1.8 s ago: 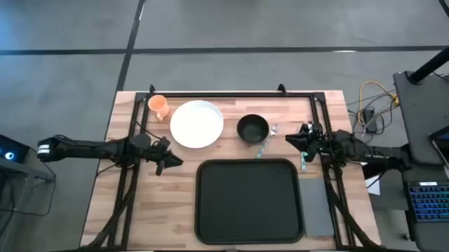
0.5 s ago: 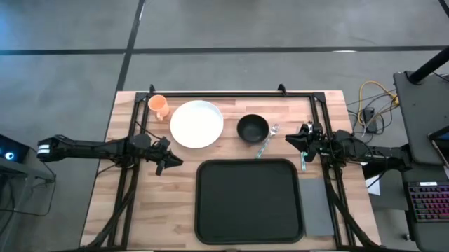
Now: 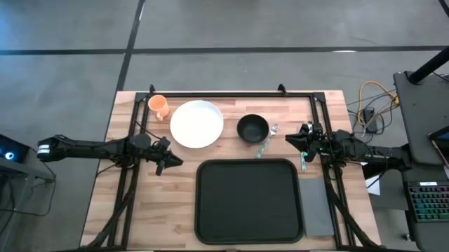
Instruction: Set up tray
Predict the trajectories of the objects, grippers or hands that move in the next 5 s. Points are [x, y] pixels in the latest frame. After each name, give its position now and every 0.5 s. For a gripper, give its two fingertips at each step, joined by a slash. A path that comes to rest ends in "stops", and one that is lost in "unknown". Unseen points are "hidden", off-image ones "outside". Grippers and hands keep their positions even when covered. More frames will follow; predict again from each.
robot's left gripper: [182, 163]/[182, 164] [182, 163]/[182, 164] [182, 163]/[182, 164] [182, 163]/[182, 164] [182, 163]/[182, 164] [182, 163]/[182, 164] [182, 163]/[182, 164] [182, 163]/[182, 164] [182, 163]/[182, 164] [185, 153]/[185, 153] [180, 120]/[181, 120]
robot's right gripper: [286, 138]/[285, 137] [286, 137]/[285, 136] [288, 129]/[287, 129] [297, 114]/[296, 114] [289, 112]/[288, 112] [271, 114]/[271, 114] [267, 114]/[267, 114] [261, 119]/[266, 118] [251, 114]/[257, 112] stops

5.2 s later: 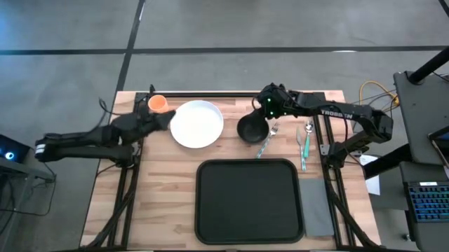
orange mug: [159, 107] [159, 107] [159, 107] [159, 107] [159, 107] [159, 107] [159, 107] [159, 107] [172, 124] [189, 145] [204, 165]
robot's left gripper: [176, 111]/[177, 111] [146, 104]/[155, 101] [142, 101]/[149, 99] [144, 104]/[151, 101] [158, 100]/[165, 100] [163, 102]/[170, 103] [163, 105]/[168, 106] [167, 106]/[167, 106] [188, 124]/[188, 124] [190, 168]/[190, 169] [201, 173]/[201, 173]

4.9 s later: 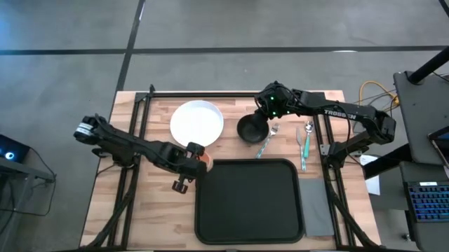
orange mug: [202, 162] [211, 175] [208, 178] stops
robot's left gripper: [199, 171]/[199, 171] [207, 182]/[207, 182] [206, 184]/[206, 184] [208, 183]/[207, 187] [205, 177]/[204, 184] [191, 159]/[193, 165] [187, 150]/[187, 155] [188, 141]/[187, 146] [193, 141]/[192, 146] [193, 145]/[192, 149] [195, 143]/[195, 144]

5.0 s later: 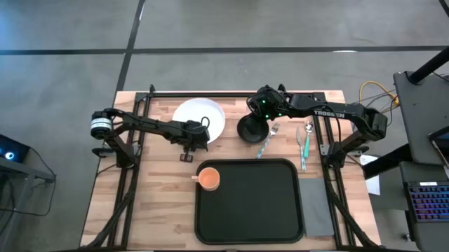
white plate: [199, 122] [203, 115] [217, 104] [234, 121] [247, 141] [254, 152] [256, 154] [257, 155] [258, 159] [257, 170] [254, 190]
robot's left gripper: [195, 143]/[195, 144] [200, 136]/[200, 136] [209, 121]/[209, 121] [221, 139]/[221, 139] [233, 165]/[233, 165] [233, 170]/[233, 170] [235, 178]/[235, 178] [235, 178]/[235, 178] [235, 178]/[234, 178] [224, 174]/[223, 184] [211, 192]/[214, 204]
robot's right gripper: [246, 119]/[247, 117] [246, 119]/[247, 117] [254, 107]/[255, 106] [278, 96]/[280, 94] [288, 129]/[290, 128] [284, 136]/[289, 133] [281, 144]/[287, 141] [283, 146]/[285, 145] [281, 144]/[281, 144] [282, 151]/[282, 151] [278, 178]/[278, 178]

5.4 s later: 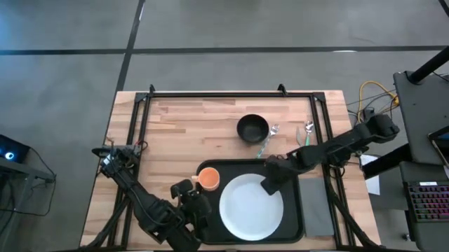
black bowl: [253, 129] [253, 129] [253, 129] [253, 129] [253, 129] [253, 133] [253, 132] [255, 137] [256, 161] [256, 188] [255, 210]
robot's left gripper: [207, 199]/[212, 211] [207, 198]/[212, 210] [206, 198]/[211, 209] [207, 195]/[213, 206] [206, 194]/[212, 204] [202, 191]/[209, 201] [201, 190]/[208, 200] [201, 190]/[208, 200] [203, 191]/[209, 201] [205, 194]/[211, 204] [207, 196]/[213, 206]
robot's right gripper: [269, 186]/[269, 186] [267, 188]/[267, 188] [265, 185]/[269, 180] [268, 141]/[274, 139] [262, 131]/[268, 129] [262, 134]/[265, 133] [262, 129]/[262, 129] [264, 129]/[265, 129] [263, 171]/[263, 171] [260, 193]/[260, 193] [260, 201]/[260, 201]

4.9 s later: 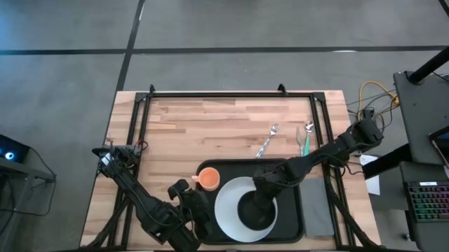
black bowl: [256, 210] [252, 207] [249, 204] stops
robot's left gripper: [206, 195]/[213, 205] [207, 196]/[214, 206] [207, 196]/[214, 206] [207, 196]/[214, 206] [207, 196]/[213, 206] [206, 195]/[213, 205] [203, 191]/[209, 200] [199, 186]/[206, 195] [200, 181]/[207, 190] stops
robot's right gripper: [261, 200]/[261, 200] [258, 199]/[258, 199] [255, 196]/[257, 194] [256, 190]/[261, 185] [260, 168]/[265, 164] [263, 137]/[269, 135] [270, 135]/[276, 134] [276, 142]/[281, 140] [296, 160]/[301, 157] [305, 176]/[309, 172] [303, 186]/[306, 181]

